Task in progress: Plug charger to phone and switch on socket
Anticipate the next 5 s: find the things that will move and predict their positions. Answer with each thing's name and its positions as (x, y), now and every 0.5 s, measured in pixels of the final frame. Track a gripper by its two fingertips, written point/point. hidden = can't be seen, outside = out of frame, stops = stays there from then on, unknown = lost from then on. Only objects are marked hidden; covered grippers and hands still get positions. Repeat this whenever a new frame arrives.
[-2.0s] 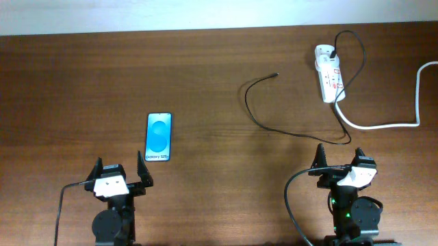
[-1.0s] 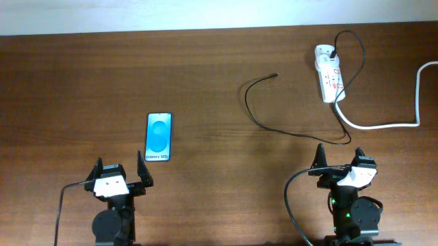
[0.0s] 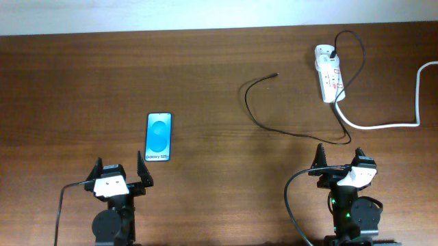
robot's left gripper: (101, 159)/(138, 152) (101, 159)/(138, 152) (110, 156)/(147, 153) (116, 157)/(153, 158) (104, 151)/(146, 154) (112, 132)/(151, 134) (132, 132)/(165, 131) (131, 131)/(163, 129) (136, 130)/(166, 130) (143, 132)/(173, 133) (145, 137)/(174, 137)

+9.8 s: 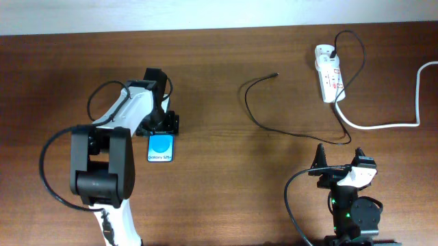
blue-screen Galaxy smartphone: (162, 137) (161, 139) (162, 128) (164, 126) (174, 138) (183, 139) (183, 137) (184, 135) (191, 136) (201, 136) (212, 135)
robot's left gripper: (151, 136)/(174, 136) (151, 138)/(174, 138) (148, 125)/(172, 124) (152, 125)/(178, 122) (163, 138)/(189, 129) (171, 139)/(196, 128) (172, 137)/(197, 126) (173, 136)/(197, 124) (181, 136)/(204, 122) (189, 138)/(211, 124) (207, 139)/(225, 122)
robot's right gripper: (321, 145)/(356, 150) (321, 145)/(356, 150) (321, 145)/(356, 150) (321, 145)/(356, 150) (321, 145)/(356, 150) (321, 145)/(356, 150) (310, 148)/(345, 147) (273, 177)/(290, 161) (265, 205)/(268, 189) (265, 202)/(269, 187) (265, 202)/(270, 186)

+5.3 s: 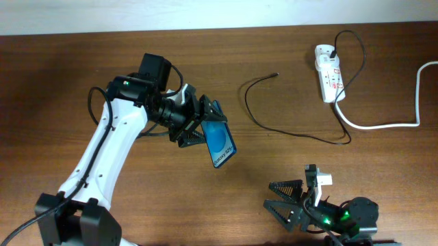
blue-screen Galaxy smartphone: (215, 134) (214, 135) (213, 136) (207, 138) (201, 139) (196, 140) (201, 133) (208, 124) (214, 116) (218, 111) (222, 109)
robot's left gripper: (208, 138)/(225, 120) (208, 138)/(225, 120) (206, 140)/(224, 123) (192, 144)/(215, 133) (184, 139)/(208, 129) (183, 138)/(207, 129) (194, 135)/(216, 125) (202, 122)/(221, 106) (204, 119)/(222, 100) (208, 113)/(223, 92) (209, 112)/(224, 90)
robot's right gripper: (265, 202)/(270, 186) (265, 202)/(270, 186) (265, 202)/(270, 186) (267, 194)/(274, 178) (275, 165)/(294, 162) (286, 153)/(314, 151) (283, 178)/(309, 172) (276, 153)/(296, 148) (252, 141)/(270, 130) (223, 128)/(245, 118) (211, 119)/(230, 111)

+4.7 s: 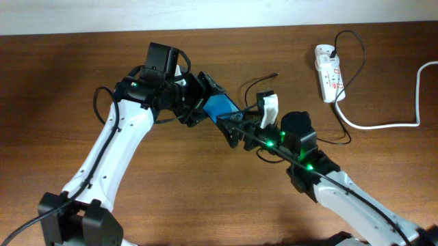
blue-screen Galaxy smartphone: (220, 109) (222, 109) (222, 109) (222, 109) (222, 109) (216, 112) (222, 112) (218, 122) (214, 132) (212, 134) (211, 135)
robot's left gripper: (209, 113)/(224, 91) (209, 112)/(224, 90) (209, 111)/(224, 90) (209, 111)/(223, 89) (208, 111)/(223, 89) (207, 114)/(226, 85) (207, 114)/(227, 88) (175, 130)/(205, 113) (116, 146)/(154, 129) (156, 168)/(177, 145) (204, 162)/(215, 134)
robot's right gripper: (217, 119)/(238, 111) (213, 116)/(227, 110) (217, 112)/(224, 109) (217, 110)/(220, 109) (220, 109)/(220, 109) (213, 111)/(213, 111) (222, 110)/(222, 110) (231, 122)/(231, 122) (221, 134)/(221, 134) (218, 138)/(218, 138) (218, 137)/(219, 137)

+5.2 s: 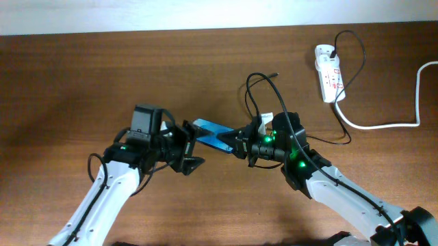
blue-screen Galaxy smartphone: (211, 135) (211, 133) (210, 129) (208, 126) (207, 126) (207, 123) (208, 123) (203, 126) (198, 129) (195, 134) (197, 139)
robot's left gripper: (204, 159)/(211, 134) (201, 138)/(206, 114) (201, 131)/(203, 112) (201, 126)/(202, 113) (201, 121)/(202, 109) (202, 118)/(202, 114) (202, 116)/(202, 114) (202, 119)/(203, 118) (202, 126)/(202, 125) (189, 125)/(189, 124) (197, 130)/(197, 129)
robot's right gripper: (218, 137)/(218, 138) (217, 133)/(217, 133) (214, 133)/(214, 134) (210, 126)/(210, 126) (211, 128)/(211, 128) (212, 125)/(212, 125) (212, 124)/(212, 125) (214, 127)/(214, 130) (215, 123)/(217, 143) (218, 126)/(227, 147) (228, 143)/(246, 164)

